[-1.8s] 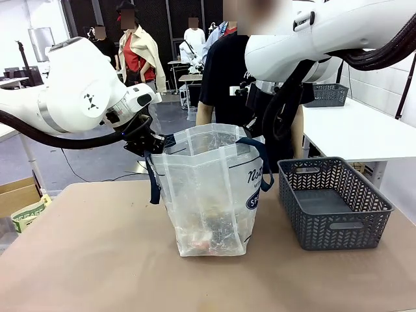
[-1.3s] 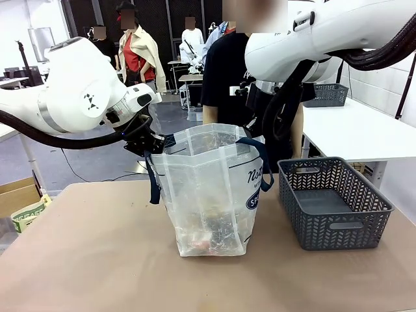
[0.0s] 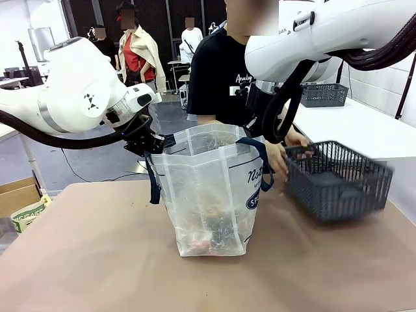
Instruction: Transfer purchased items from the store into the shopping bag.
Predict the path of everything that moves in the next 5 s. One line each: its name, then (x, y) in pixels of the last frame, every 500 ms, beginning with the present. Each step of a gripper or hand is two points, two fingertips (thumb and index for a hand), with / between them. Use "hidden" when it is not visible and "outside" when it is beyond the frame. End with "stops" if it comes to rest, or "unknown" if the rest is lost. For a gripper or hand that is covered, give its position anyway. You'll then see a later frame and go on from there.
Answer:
translucent shopping bag with navy handles: (209, 187) (209, 188) (208, 190) (209, 191) (210, 191) (210, 191) (209, 189) (208, 187) (206, 188) (203, 189) (198, 188)
dark gray plastic basket: (337, 181) (347, 125) (358, 118) (371, 123) stops
hand on the left: (285, 152)/(288, 172) (318, 123)/(325, 130) (345, 117)/(354, 120) (359, 119)/(369, 125) (340, 129)/(348, 136) (309, 145)/(313, 150) outside (265, 182)/(260, 191) (265, 181)/(260, 191) (265, 180)/(261, 190) (262, 179)/(257, 189)
hand on the right: (305, 145)/(310, 154) (303, 114)/(309, 115) (318, 111)/(326, 112) (335, 112)/(341, 114) (318, 120)/(321, 124) (288, 132)/(289, 138) outside outside outside (307, 92)/(304, 95) (314, 92)/(312, 98)
robot's left gripper: (162, 164)/(162, 164) (164, 164)/(164, 164) (180, 161)/(179, 161) (189, 161)/(189, 161) (189, 162)/(189, 162) (195, 162)/(195, 162) (198, 158)/(198, 158) (199, 156)/(199, 156) (199, 154)/(198, 155) (210, 147)/(196, 150) (214, 145)/(192, 152)
robot's right gripper: (255, 152)/(255, 152) (253, 152)/(253, 152) (233, 151)/(233, 151) (222, 152)/(222, 152) (222, 152)/(221, 152) (217, 151)/(216, 150) (212, 149)/(211, 149) (211, 150)/(210, 150) (208, 149)/(208, 149) (208, 149)/(207, 149) (206, 145)/(205, 145)

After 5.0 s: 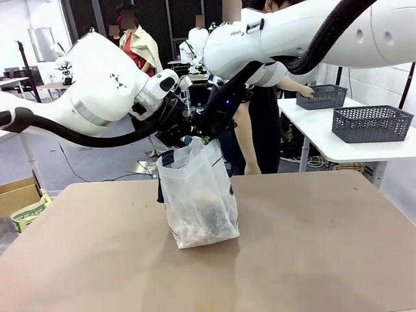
dark gray plastic basket: (322, 97) (327, 107) (343, 110) (348, 110) stops
hand on the left: (262, 179)/(257, 189) (263, 179)/(259, 189) (261, 179)/(256, 189) (258, 179)/(253, 189) (258, 179)/(253, 189) (260, 179)/(255, 189) (261, 179)/(257, 189) (257, 178)/(252, 187) (243, 175)/(238, 179) (253, 178)/(246, 184) outside
hand on the right: (314, 92)/(312, 98) (317, 101)/(317, 108) (329, 103)/(329, 110) (308, 117)/(306, 125) outside outside outside outside outside outside outside
robot's left gripper: (214, 145)/(192, 152) (212, 137)/(190, 146) (213, 139)/(192, 148) (210, 149)/(187, 152) (207, 153)/(181, 154) (202, 153)/(174, 153) (199, 153)/(171, 153) (198, 160)/(170, 160) (199, 163)/(173, 163) (193, 163)/(181, 164) (188, 163)/(187, 163)
robot's right gripper: (206, 145)/(205, 145) (203, 146)/(202, 146) (202, 145)/(202, 145) (202, 147)/(202, 147) (200, 145)/(200, 145) stops

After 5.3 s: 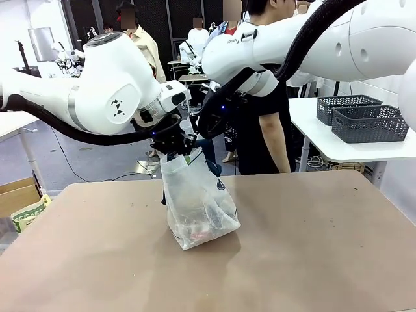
translucent shopping bag with navy handles: (198, 189) (198, 188) (198, 188) (198, 188) (198, 188) (198, 188) (195, 187) (184, 181) (167, 170) (132, 150) (104, 164)
robot's left gripper: (188, 163)/(187, 163) (188, 163)/(187, 163) (188, 164)/(187, 164) (188, 164)/(187, 164) (188, 164)/(187, 164) (188, 164)/(187, 164) (188, 164)/(187, 164) (187, 163)/(187, 163) (162, 139)/(162, 139) (123, 118)/(123, 118) (92, 133)/(91, 133)
robot's right gripper: (197, 145)/(197, 145) (199, 143)/(194, 142) (211, 135)/(194, 128) (243, 140)/(221, 133) (282, 132)/(270, 141) (279, 121)/(269, 132) stops

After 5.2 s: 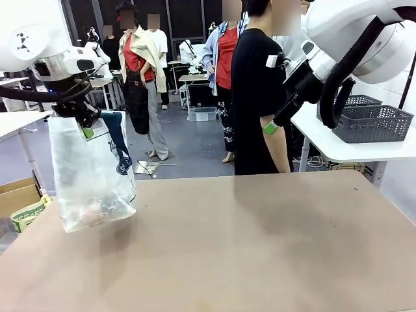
translucent shopping bag with navy handles: (93, 170) (94, 174) (81, 169) (72, 172) (70, 180) (69, 182) stops
robot's left gripper: (90, 137)/(89, 137) (91, 141)/(90, 140) (78, 137)/(78, 137) (65, 139)/(65, 139) (61, 155)/(61, 155) (59, 160)/(59, 160) (60, 160)/(59, 159) (65, 162)/(54, 158) (67, 160)/(47, 153) (68, 159)/(46, 151) (66, 153)/(43, 145)

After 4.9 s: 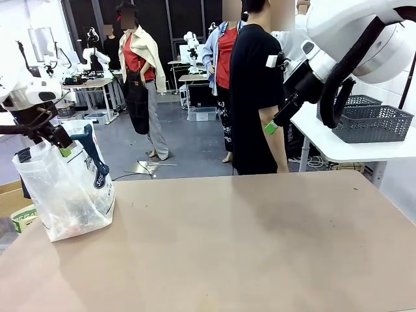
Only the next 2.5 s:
robot's left gripper: (66, 156)/(43, 148) (74, 139)/(55, 129) (97, 127)/(90, 115) (113, 122)/(114, 110) (116, 126)/(120, 114) (118, 125)/(122, 113)

